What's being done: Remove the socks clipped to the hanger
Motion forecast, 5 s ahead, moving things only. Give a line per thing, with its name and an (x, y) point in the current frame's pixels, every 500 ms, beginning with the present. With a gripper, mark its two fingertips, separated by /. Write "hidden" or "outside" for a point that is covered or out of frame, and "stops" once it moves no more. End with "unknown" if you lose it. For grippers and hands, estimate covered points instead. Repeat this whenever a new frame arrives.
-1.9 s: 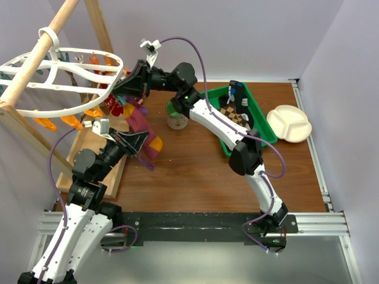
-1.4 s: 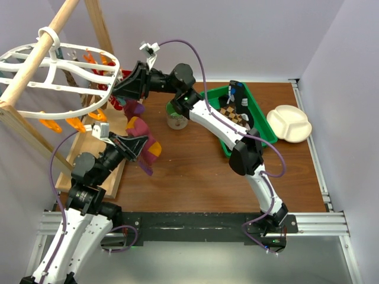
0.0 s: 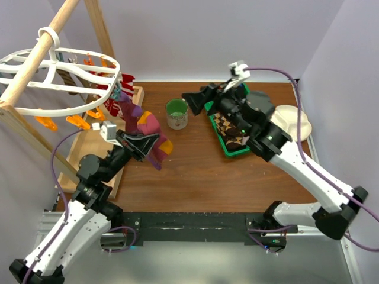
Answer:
maroon, purple and orange sock: (154, 140) (192, 120) (230, 99) (237, 118) (235, 120) hidden hidden (235, 120) stops
robot's left gripper: (158, 133)/(158, 133) (206, 144)/(206, 144) (244, 93)/(244, 93) (243, 111)/(247, 113) (233, 106)/(244, 112) (204, 135)/(214, 140) (157, 153)/(169, 151) (137, 169)/(150, 164) (135, 172)/(147, 165) (131, 170)/(145, 163) (131, 159)/(146, 153)
robot's right gripper: (183, 94)/(200, 88) (209, 99)/(228, 95) (241, 93)/(262, 93) (237, 93)/(259, 93) (216, 98)/(238, 97) (194, 102)/(213, 97) (156, 107)/(169, 99) (135, 114)/(146, 105) (120, 107)/(130, 100) (113, 105)/(123, 99) (119, 100)/(119, 100)

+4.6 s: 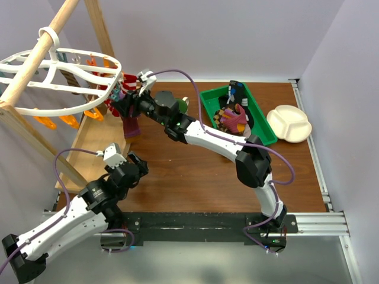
maroon, purple and orange sock: (129, 115) (134, 113) (141, 109) (137, 111) (133, 115) (134, 120) (135, 123) (134, 127) stops
red and white striped sock: (121, 95) (122, 95) (127, 92) (132, 95) (137, 97) (135, 95) (129, 95) (125, 96) (127, 98) (127, 99) (130, 100)
red and white striped sock: (115, 91) (118, 90) (124, 86) (127, 87) (129, 88) (128, 88) (120, 89) (117, 90) (118, 90) stops
white round clip hanger: (56, 82) (59, 82) (64, 81) (63, 81) (62, 82) stops
robot's left gripper: (131, 169)/(145, 161) (130, 156)/(145, 151) (122, 144)/(138, 142) (112, 128)/(134, 125) (116, 112)/(139, 111) (133, 110)/(135, 110) (135, 115)/(136, 115) (138, 120)/(138, 120) (140, 121)/(140, 121) stops
robot's right gripper: (112, 103)/(121, 97) (121, 100)/(121, 100) (128, 92)/(128, 92) (126, 103)/(126, 103) (125, 102)/(125, 102) (125, 102)/(125, 102) (126, 102)/(128, 93) (129, 88)/(128, 79) (124, 90)/(123, 84) (118, 90)/(117, 86) (117, 88)/(116, 84)

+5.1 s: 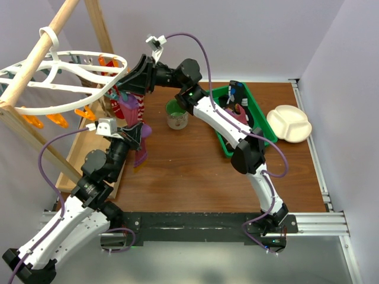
maroon, purple and orange sock: (136, 128) (136, 130) (137, 136) (139, 144) (143, 144) (164, 139) (208, 119) (239, 108) (236, 113) (233, 119) (231, 121)
robot's left gripper: (140, 122)/(141, 122) (140, 122)/(141, 122) (142, 130)/(142, 130) (143, 136)/(143, 136) (147, 137)/(147, 137) (168, 136)/(168, 136) (213, 115)/(213, 115) (249, 99)/(249, 99) (232, 100)/(236, 101) (229, 100)/(238, 104) (227, 99)/(237, 103)
robot's right gripper: (117, 88)/(116, 84) (114, 86)/(114, 86) (114, 86)/(114, 85) (113, 91)/(115, 85) (122, 97)/(127, 86) (161, 90)/(178, 85) (220, 85)/(242, 87) (248, 87)/(271, 91) (230, 95)/(253, 96) (223, 97)/(246, 96) (218, 98)/(241, 97)

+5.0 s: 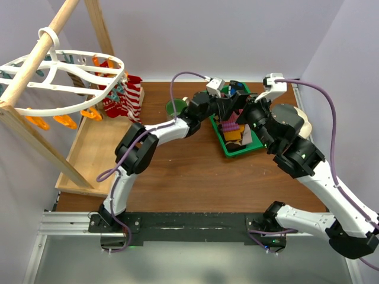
red and white striped sock: (128, 99) (128, 99) (128, 99) (128, 99) (128, 99) (128, 99) (128, 98) (132, 98) (139, 100) (141, 114) (140, 115)
red and white striped sock: (116, 92) (116, 92) (116, 92) (116, 92) (116, 92) (116, 92) (116, 92) (117, 92) (121, 92) (124, 94) (125, 95)
robot's left gripper: (227, 99)/(237, 103) (224, 107)/(234, 111) (212, 115)/(223, 119) (193, 128)/(204, 132) (161, 152)/(174, 150) (142, 160)/(156, 155) (133, 161)/(148, 154) (132, 158)/(146, 152) (136, 149)/(149, 147) (134, 145)/(147, 146) (132, 136)/(147, 139)
robot's right gripper: (218, 98)/(241, 97) (212, 98)/(235, 96) (200, 97)/(221, 94) (178, 90)/(198, 86) (147, 95)/(157, 89) (129, 106)/(138, 98) (129, 108)/(138, 103) (135, 102)/(135, 102) (142, 106)/(142, 106) (143, 128)/(143, 128) (139, 131)/(139, 131)

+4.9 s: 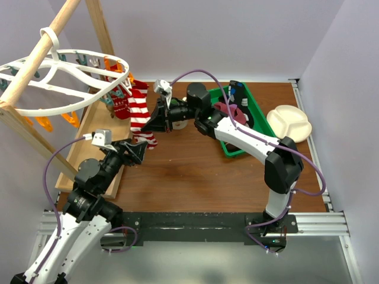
red and white striped sock: (141, 115) (139, 116) (137, 117) (136, 117) (136, 118) (136, 119) (136, 119) (136, 120) (136, 121) (136, 138) (142, 141)
robot's left gripper: (131, 139)/(146, 141) (137, 130)/(150, 133) (143, 132)/(143, 132) (142, 133)/(142, 133) (142, 133)/(142, 133) (142, 133)/(142, 133) (142, 133)/(142, 133) (142, 133)/(142, 133) (142, 134)/(142, 134) (141, 137)/(141, 137) (144, 137)/(144, 137)
robot's right gripper: (141, 130)/(141, 130) (136, 130)/(136, 130) (132, 131)/(132, 129) (134, 119)/(138, 110) (126, 91)/(134, 82) (121, 89)/(128, 82) (116, 85)/(123, 80) (116, 88)/(122, 84) (118, 86)/(119, 84) (115, 88)/(123, 83) (131, 98)/(145, 90)

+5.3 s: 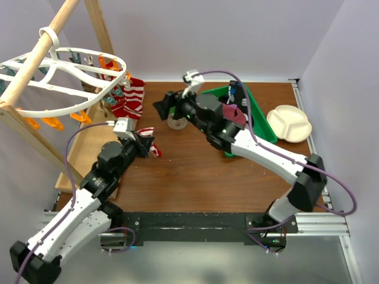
red and white striped sock: (147, 141) (204, 135) (249, 132) (256, 136) hidden hidden hidden (255, 128) stops
robot's left gripper: (153, 137)/(153, 137) (208, 137)/(208, 137) (255, 122)/(255, 122) (258, 128)/(261, 130) (248, 125)/(259, 131) (236, 131)/(246, 138) (191, 144)/(204, 148) (156, 158)/(169, 157) (144, 168)/(158, 164) stops
robot's right gripper: (155, 103)/(172, 97) (219, 96)/(241, 98) (239, 98)/(261, 102) (238, 100)/(261, 104) (228, 101)/(252, 104) (213, 100)/(237, 100) (189, 98)/(208, 96) (154, 97)/(167, 91) (134, 106)/(143, 99) (129, 100)/(138, 94) (131, 95)/(132, 94)

